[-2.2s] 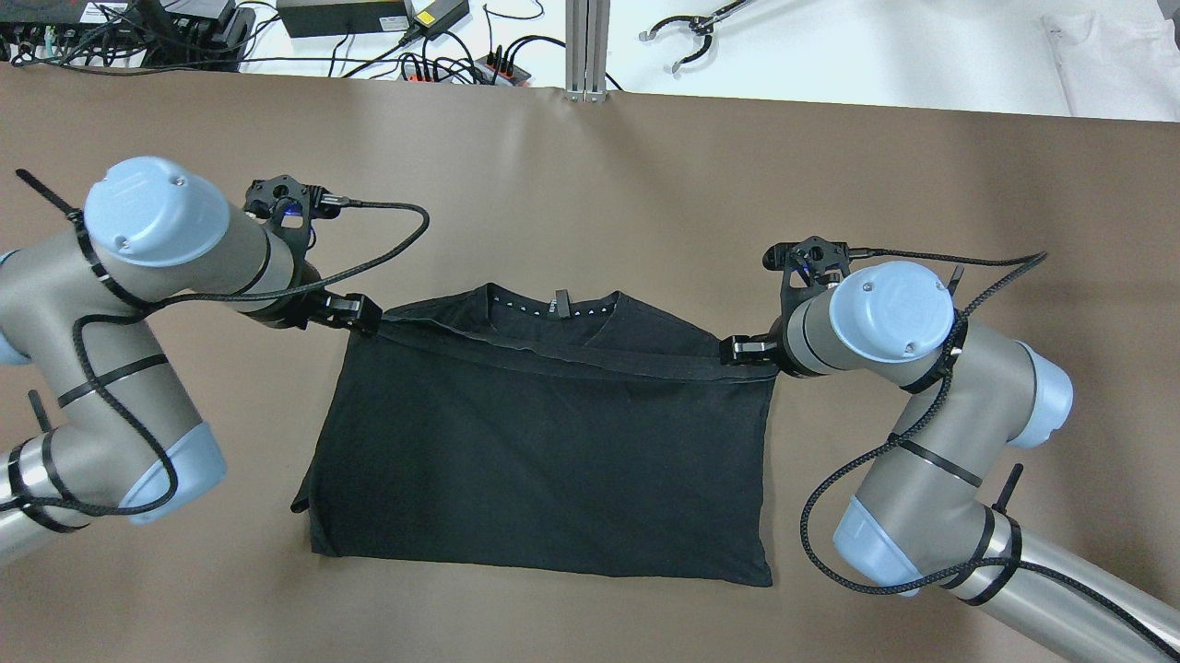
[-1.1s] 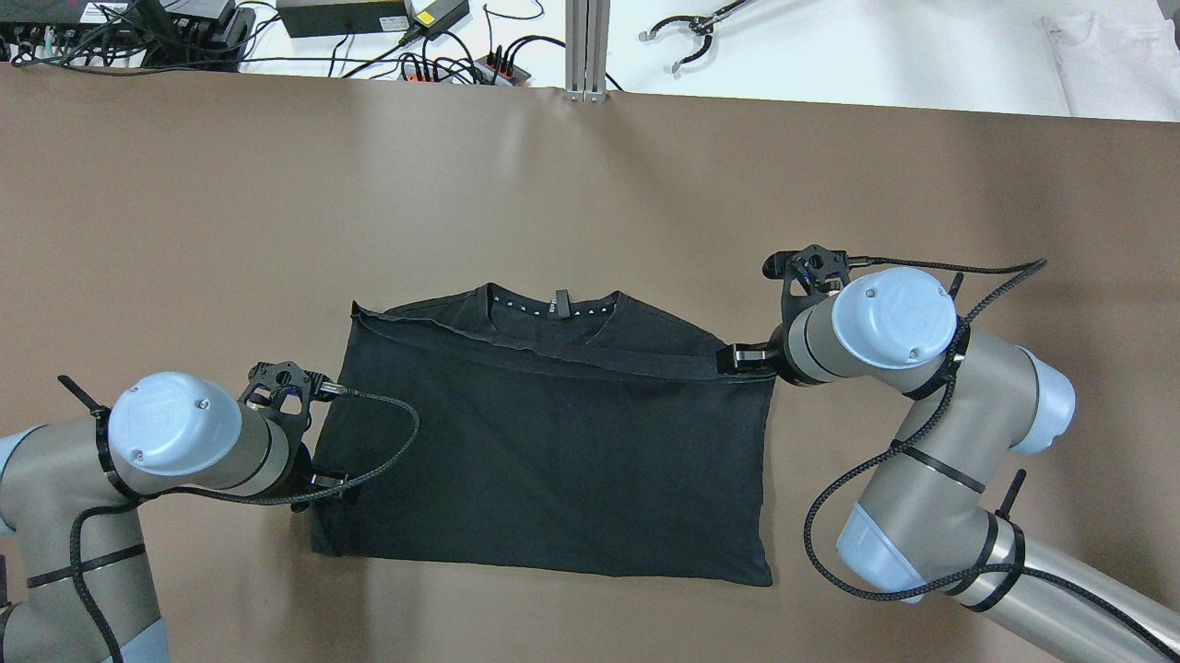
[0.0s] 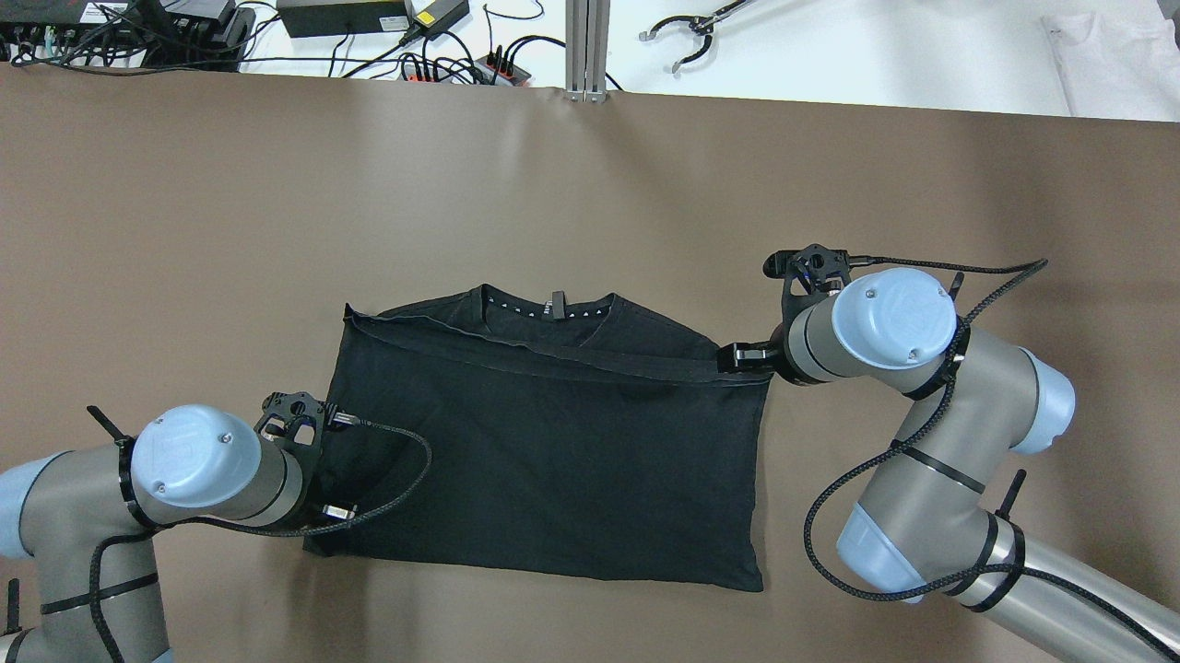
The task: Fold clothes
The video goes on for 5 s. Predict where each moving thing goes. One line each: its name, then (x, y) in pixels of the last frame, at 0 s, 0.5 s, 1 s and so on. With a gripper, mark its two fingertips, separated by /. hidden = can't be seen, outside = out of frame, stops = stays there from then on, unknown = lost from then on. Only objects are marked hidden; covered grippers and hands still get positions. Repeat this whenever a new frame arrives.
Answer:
black t-shirt: (540, 442) (538, 440) (541, 402) (543, 363) (546, 328) stops
robot's left gripper: (326, 519)/(333, 520) (332, 515)/(337, 516) (310, 423)/(314, 424) (351, 290)/(355, 291) (419, 183)/(422, 184) (435, 148)/(445, 151) (389, 110)/(437, 129) (370, 114)/(424, 135) stops
robot's right gripper: (732, 367)/(796, 366) (732, 367)/(796, 366) (732, 367)/(796, 366) (733, 367)/(797, 366) (733, 366)/(797, 365) (731, 366)/(795, 365) (713, 362)/(775, 372) (670, 376)/(721, 401) (656, 397)/(696, 418) (655, 415)/(672, 424) (673, 434)/(673, 434)

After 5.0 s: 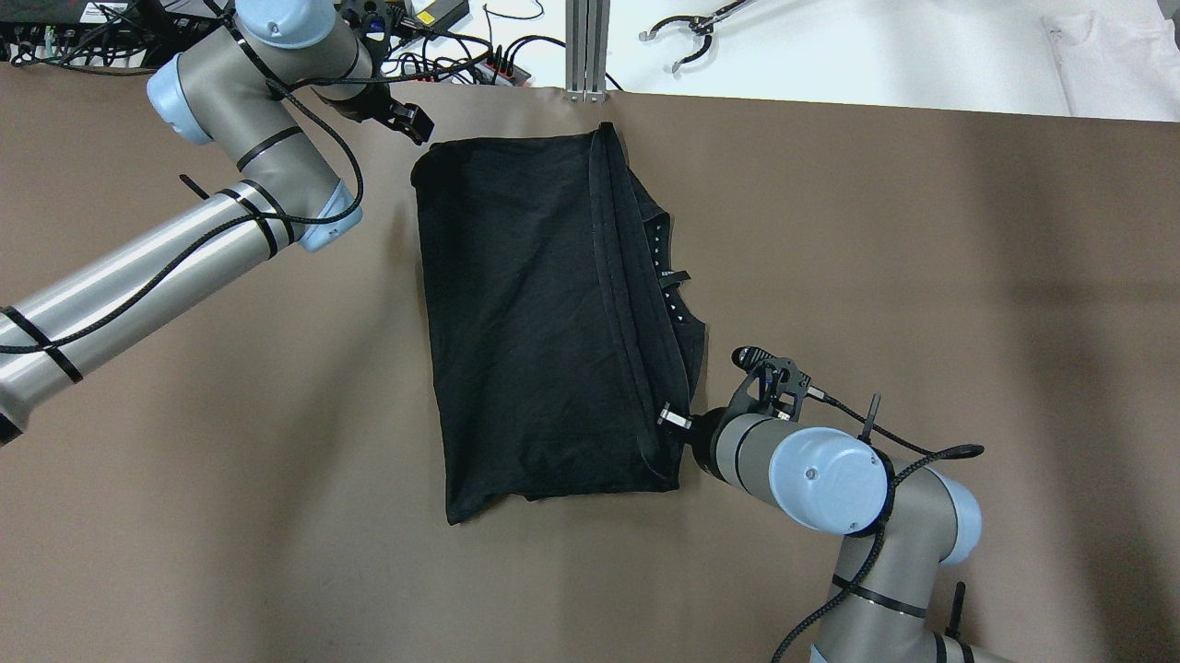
black t-shirt: (549, 324) (546, 359) (546, 367) (546, 367) (546, 367) (546, 367) (546, 367) (546, 367) (546, 367) (551, 369) (562, 377)
robot's left gripper: (369, 119)/(423, 140) (366, 125)/(421, 145) (364, 127)/(419, 147) (358, 133)/(413, 153) (353, 138)/(407, 157) stops
robot's right gripper: (672, 436)/(672, 437) (643, 495)/(644, 495) (653, 491)/(673, 497) (621, 468)/(691, 470) (597, 487)/(653, 477) (595, 517)/(639, 505) (599, 533)/(630, 524) (599, 532)/(619, 526) (606, 530)/(612, 528) (627, 524)/(627, 524) (693, 547)/(693, 547)

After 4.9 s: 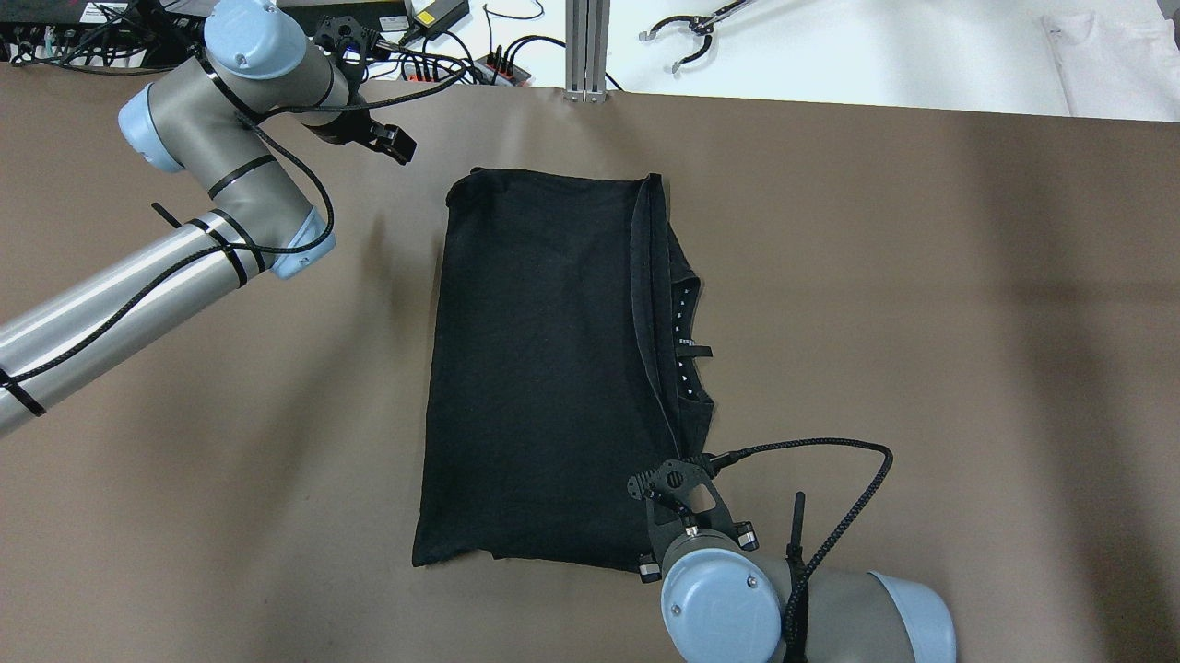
robot's left gripper: (351, 140)/(406, 158) (352, 140)/(407, 158) (352, 141)/(407, 159) (352, 141)/(407, 159) (352, 141)/(407, 160) (353, 144)/(408, 163) (368, 151)/(424, 164) (393, 232)/(451, 227) (375, 385)/(434, 365) (367, 527)/(426, 500) (386, 590)/(445, 567)
robot's right gripper: (687, 539)/(687, 539) (679, 560)/(697, 556) (651, 473)/(721, 461) (636, 384)/(699, 371) (656, 359)/(714, 343) (690, 333)/(747, 316) (699, 304)/(761, 296) (679, 331)/(740, 351) (662, 360)/(715, 396) (648, 379)/(700, 418) (650, 380)/(704, 418)

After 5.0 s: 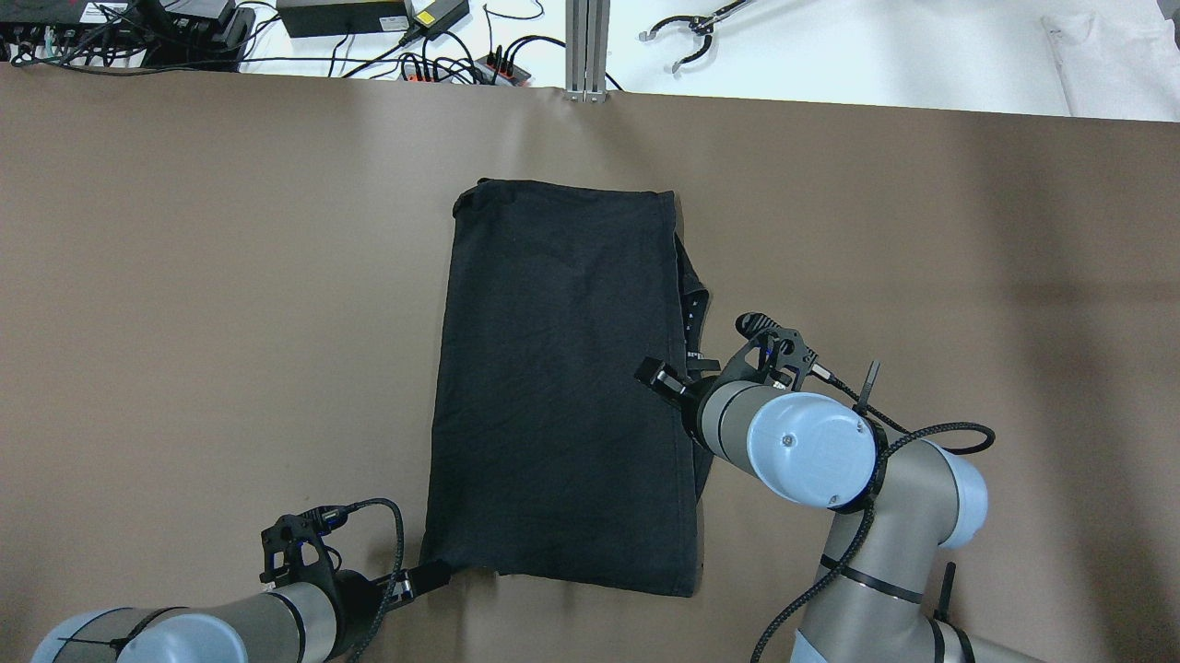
robot's left gripper: (386, 591)/(446, 568) (416, 588)/(461, 571) (411, 574)/(468, 551) (411, 569)/(465, 546) (421, 564)/(467, 544) (442, 550)/(460, 542) (450, 547)/(451, 547) stops
robot's right gripper: (650, 380)/(704, 418) (648, 386)/(702, 423) (648, 385)/(702, 422) (648, 386)/(702, 423) (649, 386)/(702, 423) (652, 388)/(706, 425) (666, 416)/(719, 450) (661, 468)/(711, 503) (647, 541)/(699, 578) (638, 546)/(681, 583) (636, 540)/(678, 576)

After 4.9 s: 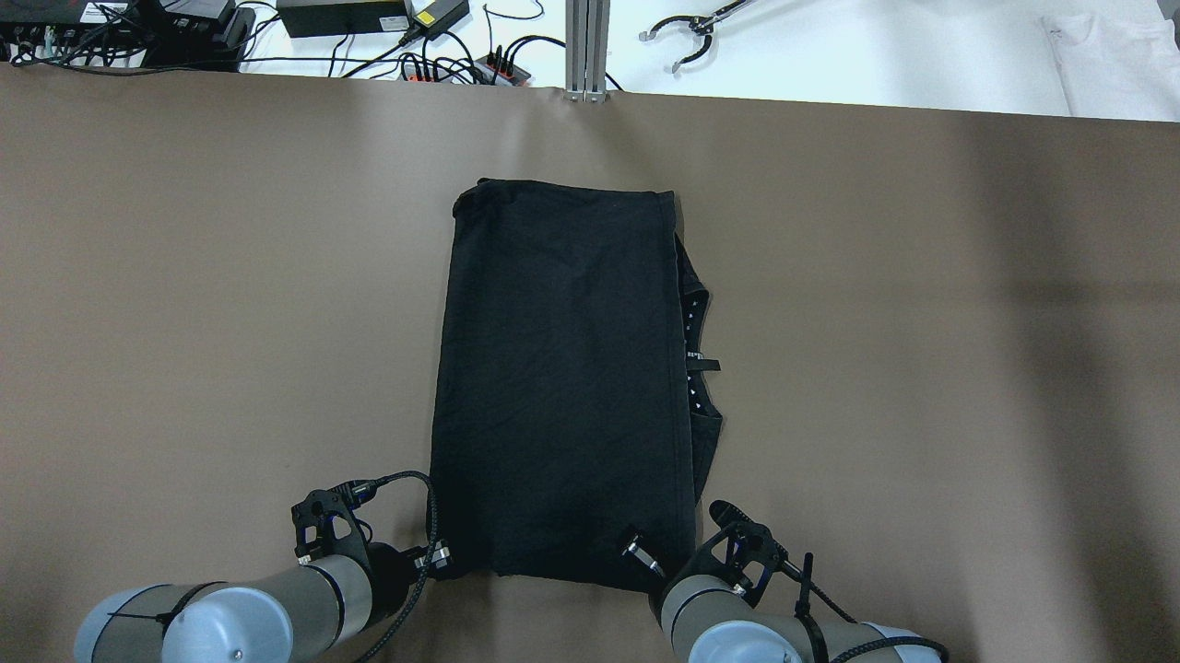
black t-shirt: (568, 389) (568, 389) (568, 389) (568, 389) (568, 389) (568, 389) (568, 389) (568, 390) (572, 405) (578, 398) (582, 367)
robot's left gripper: (446, 550)/(448, 550) (446, 551)/(448, 550) (446, 550)/(447, 550) (445, 550)/(446, 549) (444, 550)/(445, 549) (444, 549)/(445, 549) (444, 549)/(445, 549) (448, 546)/(449, 545) (447, 551)/(448, 551) (444, 477)/(445, 476) (448, 354)/(450, 353)
robot's right gripper: (636, 540)/(678, 577) (642, 536)/(676, 568) (654, 536)/(677, 558) (649, 535)/(699, 574) (647, 535)/(690, 570) (645, 536)/(683, 568) (658, 547)/(661, 550) (653, 542)/(656, 544) (651, 554)/(653, 556) (671, 508)/(673, 510) (695, 379)/(697, 381)

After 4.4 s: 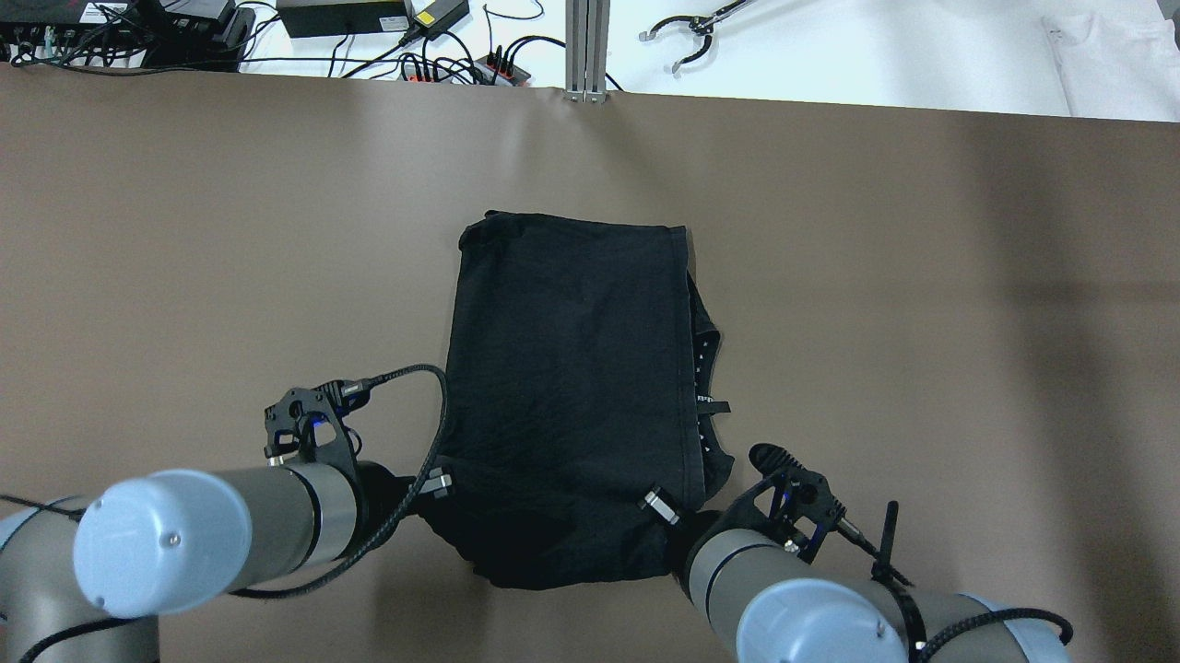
black t-shirt: (577, 403) (581, 372) (585, 341) (590, 309) (587, 297) stops
robot's left gripper: (444, 496)/(445, 496) (447, 370)/(449, 370) (457, 281)/(458, 281) (470, 225)/(472, 225) (480, 197)/(481, 197) (466, 189)/(490, 186) (442, 165)/(506, 151) (414, 181)/(480, 170) (246, 182)/(314, 184) outside/(65, 176) outside
robot's right gripper: (667, 525)/(669, 527) (692, 399)/(694, 401) (699, 301)/(701, 302) (683, 244)/(685, 245) (671, 226)/(673, 227) (675, 218)/(687, 224) (644, 186)/(694, 216) (622, 232)/(667, 257) (741, 244)/(803, 251) (954, 240)/(1029, 221) outside

